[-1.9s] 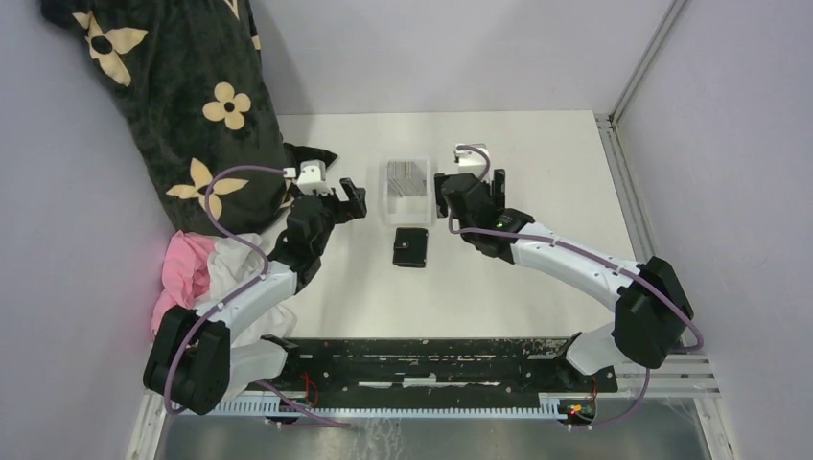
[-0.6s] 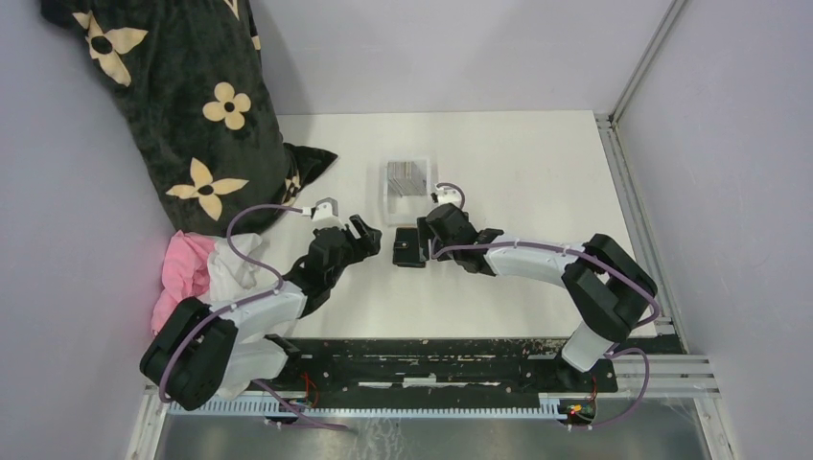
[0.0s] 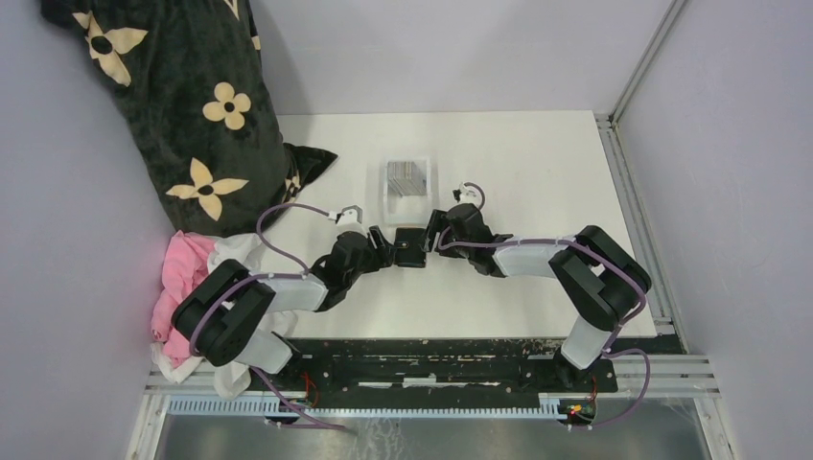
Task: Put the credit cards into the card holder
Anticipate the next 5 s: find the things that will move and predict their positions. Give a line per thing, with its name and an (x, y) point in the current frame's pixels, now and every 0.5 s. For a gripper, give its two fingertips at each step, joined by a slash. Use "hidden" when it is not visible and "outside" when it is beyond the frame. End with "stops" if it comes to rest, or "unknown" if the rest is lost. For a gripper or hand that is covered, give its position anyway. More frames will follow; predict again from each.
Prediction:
black card holder: (410, 247) (408, 248) (407, 245) (406, 245) (406, 252) (406, 260) stops
robot's left gripper: (375, 251)/(394, 247) (385, 253)/(393, 251) (393, 252)/(396, 251) (395, 251)/(397, 250) (389, 262)/(401, 261) (388, 259)/(404, 259) (385, 256)/(403, 257) (384, 259)/(403, 260) (382, 265)/(402, 266) (384, 270)/(404, 275) (387, 262)/(407, 267)
robot's right gripper: (420, 241)/(441, 244) (412, 241)/(426, 245) (410, 241)/(418, 244) (411, 244)/(411, 244) (408, 254)/(408, 254) (410, 259)/(410, 259) (413, 260)/(413, 260) stops

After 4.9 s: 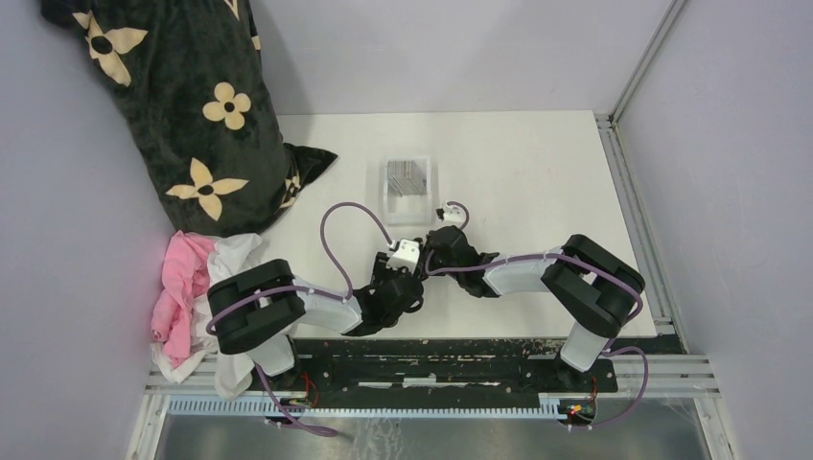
robot's left gripper: (387, 264)/(407, 269) (390, 257)/(408, 261) (403, 256)/(409, 258) (392, 249)/(396, 250) (370, 247)/(380, 246) (371, 253)/(383, 252) (381, 257)/(392, 257) (378, 264)/(386, 264) stops
robot's right gripper: (418, 259)/(418, 259) (419, 258)/(419, 258) (420, 256)/(420, 256) (417, 252)/(417, 252) (416, 261)/(416, 261) (415, 257)/(425, 258) (422, 263)/(442, 259) (411, 267)/(432, 259) (399, 275)/(419, 265) (407, 272)/(424, 263) (417, 264)/(429, 257)

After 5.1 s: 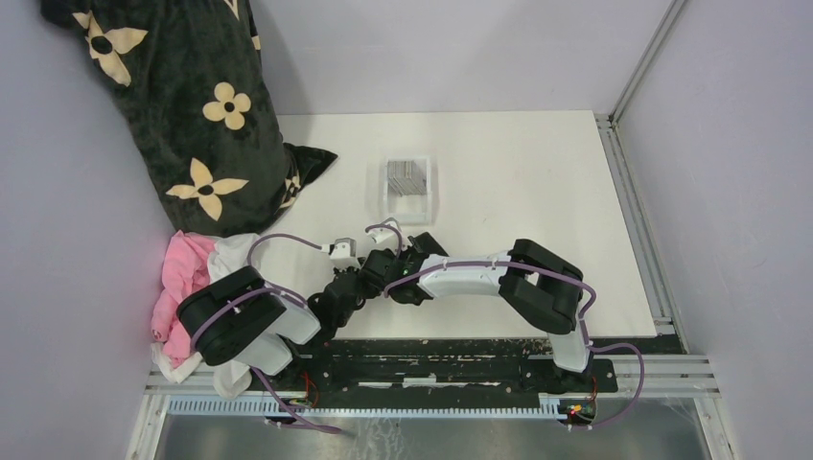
black card holder: (417, 257) (422, 253) (429, 253) (429, 254) (428, 246) (438, 243) (444, 245) stops
robot's left gripper: (377, 270)/(384, 269) (382, 270)/(389, 270) (395, 266)/(404, 266) (400, 262)/(410, 263) (411, 260)/(421, 260) (421, 260)/(431, 260) (408, 256)/(423, 255) (405, 255)/(419, 254) (398, 249)/(415, 248) (397, 240)/(416, 240) (405, 233)/(423, 233)
robot's right gripper: (421, 260)/(428, 256) (434, 243)/(434, 243) (432, 236)/(432, 236) (432, 250)/(432, 250) (443, 234)/(443, 234) (463, 234)/(463, 234) (476, 242)/(476, 242) (478, 250)/(478, 250) (485, 231)/(488, 233) (486, 211)/(492, 213) (477, 251)/(477, 251)

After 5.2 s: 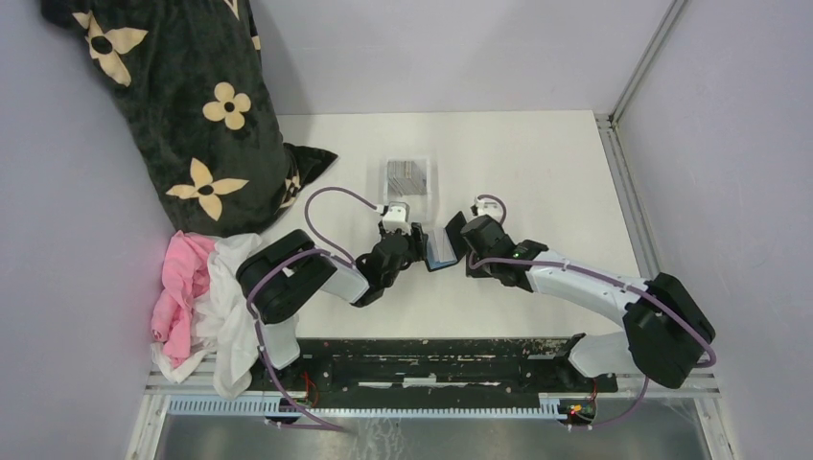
black card holder: (447, 243) (446, 240) (449, 233) (450, 229) (450, 229) (450, 229) (450, 229) (457, 227) stops
robot's left gripper: (409, 233)/(426, 234) (419, 238)/(434, 241) (435, 257)/(446, 261) (469, 280)/(478, 286) (437, 277)/(451, 283) (404, 252)/(417, 254) (422, 244)/(432, 245) (447, 257)/(456, 260) (471, 271)/(479, 276) (443, 280)/(453, 285) (434, 263)/(445, 266)
robot's right gripper: (471, 264)/(471, 264) (468, 257)/(468, 257) (472, 229)/(472, 229) (477, 220)/(477, 220) (480, 214)/(482, 214) (479, 220)/(482, 220) (480, 223)/(483, 224) (481, 221)/(484, 221) (481, 223)/(485, 223) (487, 226)/(490, 227) (483, 203)/(487, 204)

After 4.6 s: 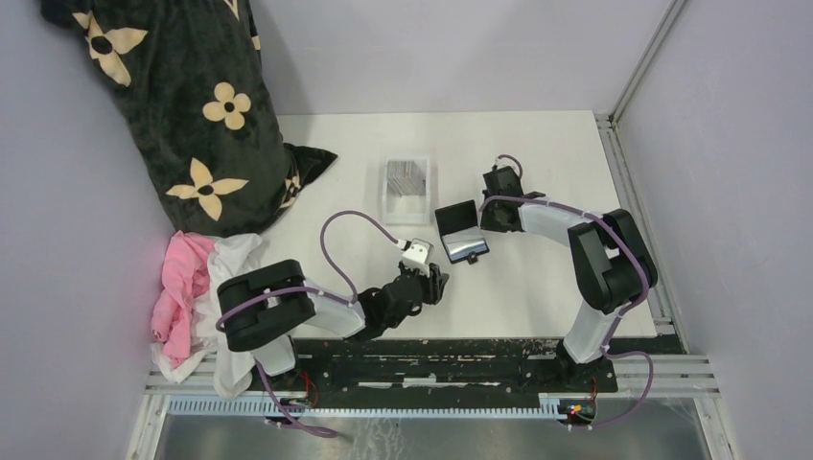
robot's left gripper: (435, 270)/(447, 275) (435, 259)/(446, 262) (453, 256)/(462, 260) (472, 267)/(481, 272) (463, 282)/(475, 290) (448, 243)/(465, 250) (383, 217)/(399, 217) (361, 198)/(375, 194) (369, 196)/(382, 190) (378, 200)/(388, 195) (379, 201)/(389, 197)
robot's right gripper: (487, 225)/(491, 225) (481, 200)/(485, 200) (474, 203)/(478, 204) (467, 208)/(471, 209) (455, 216)/(460, 217) (455, 208)/(463, 209) (441, 153)/(451, 153) (406, 162)/(418, 162) stops

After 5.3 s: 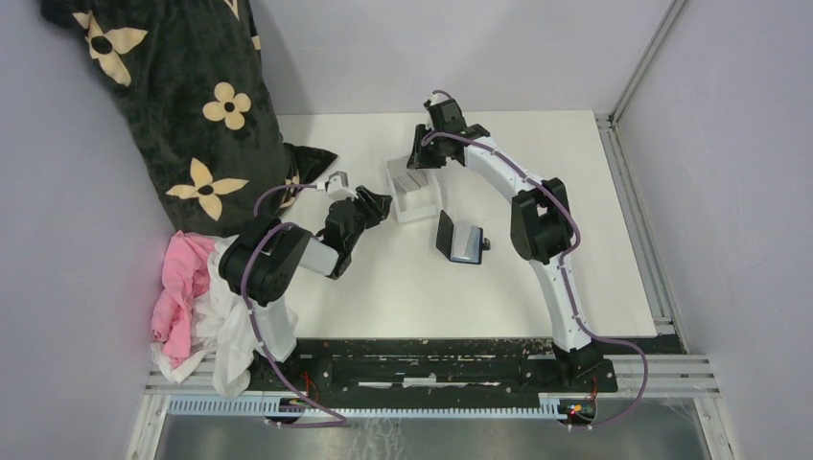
silver credit card with black stripe: (414, 175) (414, 175) (415, 174) (419, 175) (429, 183) (452, 209) (455, 260) (447, 263) (445, 263) (448, 259) (457, 250)
robot's left gripper: (381, 201)/(391, 197) (382, 202)/(392, 198) (382, 202)/(392, 198) (382, 202)/(392, 198) (379, 202)/(390, 197) (400, 209)/(413, 212) (430, 242)/(437, 251) (441, 254)/(442, 261) (444, 258)/(444, 258) (444, 252)/(444, 252) (448, 241)/(448, 241)
robot's right gripper: (410, 165)/(417, 166) (412, 166)/(415, 167) (413, 166)/(414, 166) (420, 166)/(420, 166) (435, 169)/(435, 169) (465, 208)/(465, 208) (466, 258)/(466, 258) (459, 257)/(459, 257) (460, 256)/(460, 256) (462, 243)/(471, 242) (464, 249)/(473, 250)

